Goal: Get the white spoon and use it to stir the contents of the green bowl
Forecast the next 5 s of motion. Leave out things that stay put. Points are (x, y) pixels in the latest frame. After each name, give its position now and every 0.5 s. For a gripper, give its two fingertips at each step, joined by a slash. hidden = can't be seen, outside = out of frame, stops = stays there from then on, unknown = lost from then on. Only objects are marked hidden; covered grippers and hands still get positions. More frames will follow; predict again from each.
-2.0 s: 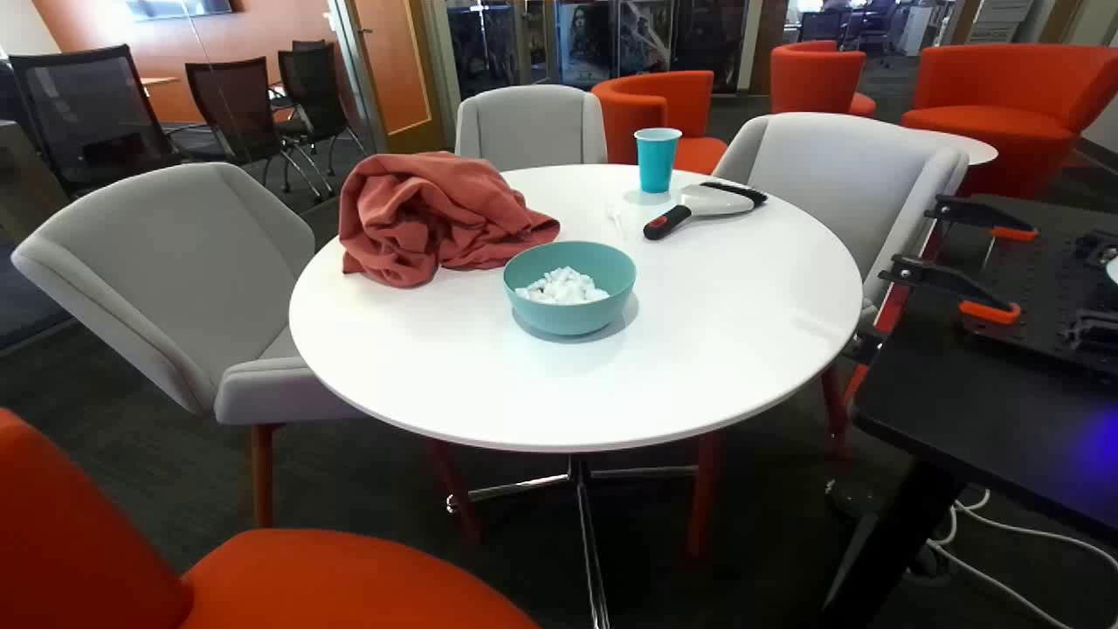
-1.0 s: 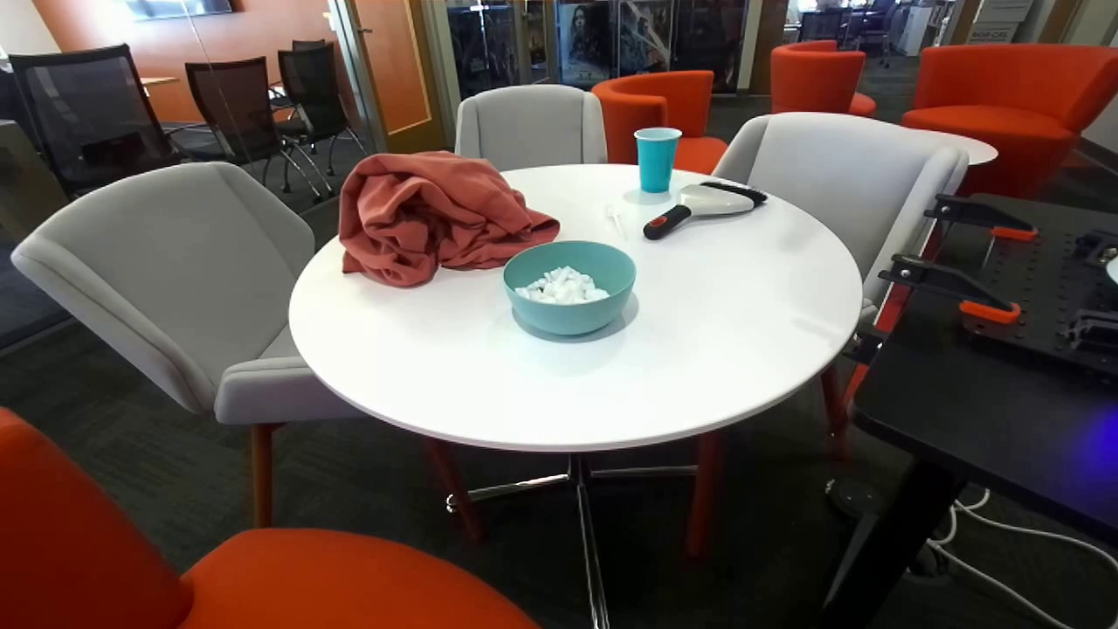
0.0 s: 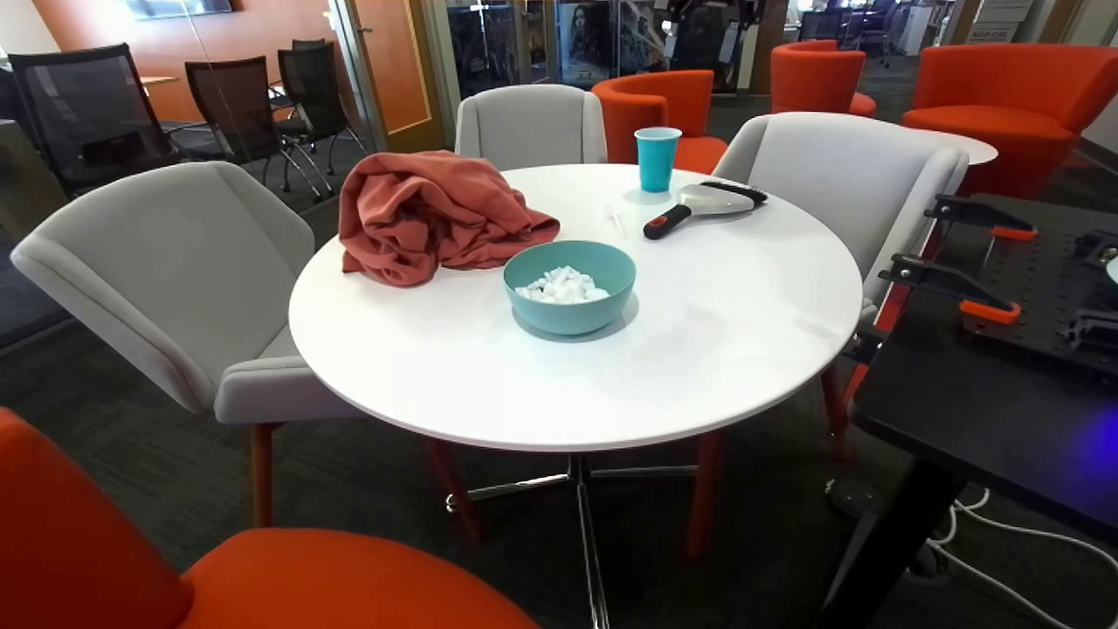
white plastic spoon: (615, 220) (615, 220) (615, 220) (615, 220) (615, 220) (615, 220) (615, 220) (617, 222) (610, 220) (611, 179) (671, 124)
gripper: (721, 61)/(671, 57) (707, 70)/(655, 65) (674, 129)/(624, 127) (660, 181)/(613, 182) (649, 200)/(603, 201) (644, 216)/(599, 219) (634, 231)/(601, 233) (625, 232)/(613, 233) (615, 230)/(610, 230) (620, 188)/(615, 188) (716, 100)/(711, 99)

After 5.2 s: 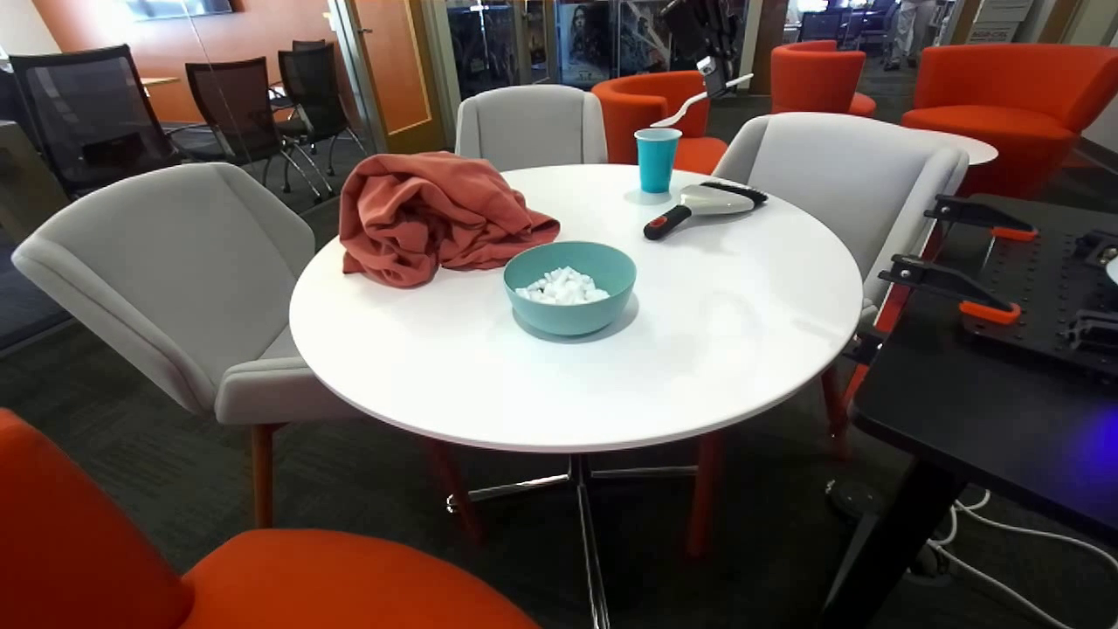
white plastic spoon: (697, 101) (697, 91) (690, 91) (683, 91) (662, 96) (628, 106) (608, 129) (607, 173) (603, 209) (589, 228) (569, 242)
gripper: (720, 94)/(715, 93) (720, 80)/(714, 78) (739, 56)/(732, 53) (717, 52)/(707, 50) (690, 48)/(679, 48) (645, 65)/(634, 64) (600, 107)/(591, 106) (608, 178)/(599, 176) (604, 184)/(595, 182) (588, 209)/(580, 207) (570, 224)/(563, 222)

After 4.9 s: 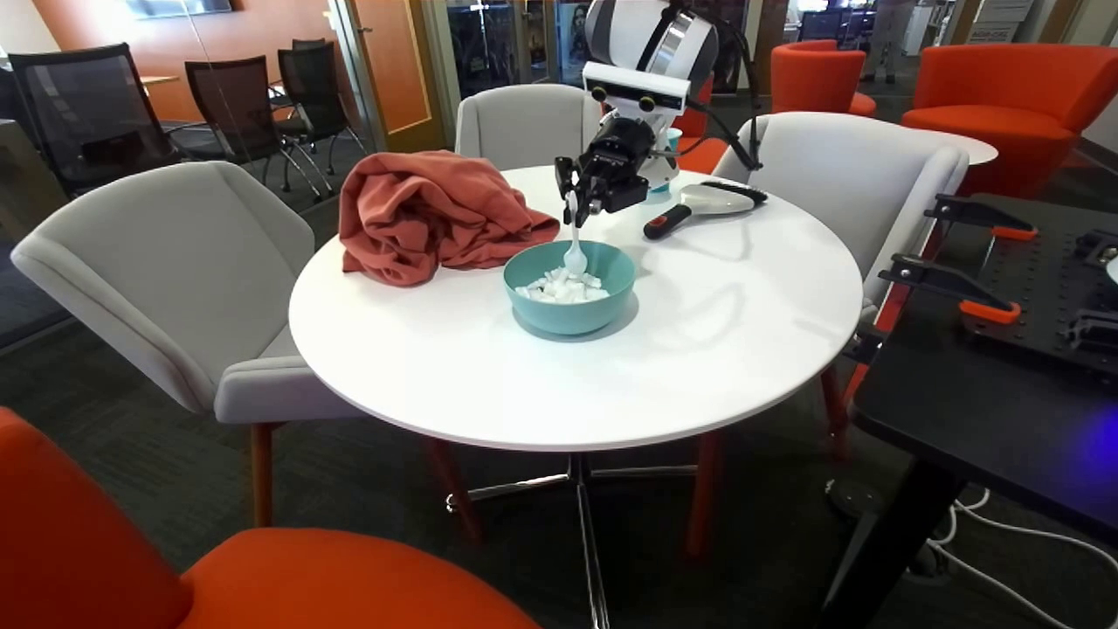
white plastic spoon: (575, 241) (553, 245) (550, 256) (559, 262) (574, 265) (580, 261) (572, 263) (566, 267) (571, 268) (583, 266) (595, 259)
gripper: (575, 222)/(568, 220) (553, 228)/(546, 225) (546, 235)/(538, 232) (563, 263)/(555, 261) (576, 263)/(568, 261) (577, 256)/(570, 254) (571, 258)/(564, 256) (563, 263)/(555, 261) (570, 275)/(561, 273) (590, 276)/(581, 275) (595, 266)/(587, 264)

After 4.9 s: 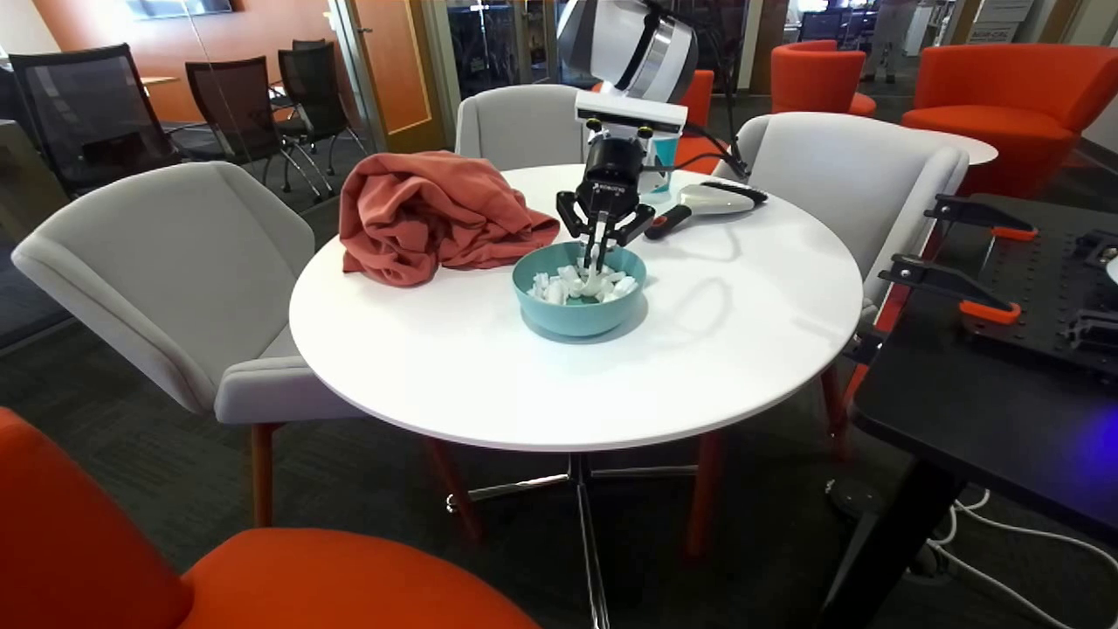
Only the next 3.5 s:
white plastic spoon: (594, 264) (606, 226) (618, 189) (629, 163) (641, 182) (653, 201) (680, 214) (697, 220)
gripper: (596, 266)/(588, 265) (590, 256)/(582, 254) (613, 185)/(604, 183) (645, 128)/(635, 125) (644, 181)/(635, 178) (647, 198)/(640, 195) (673, 219)/(666, 217) (735, 242)/(717, 239)

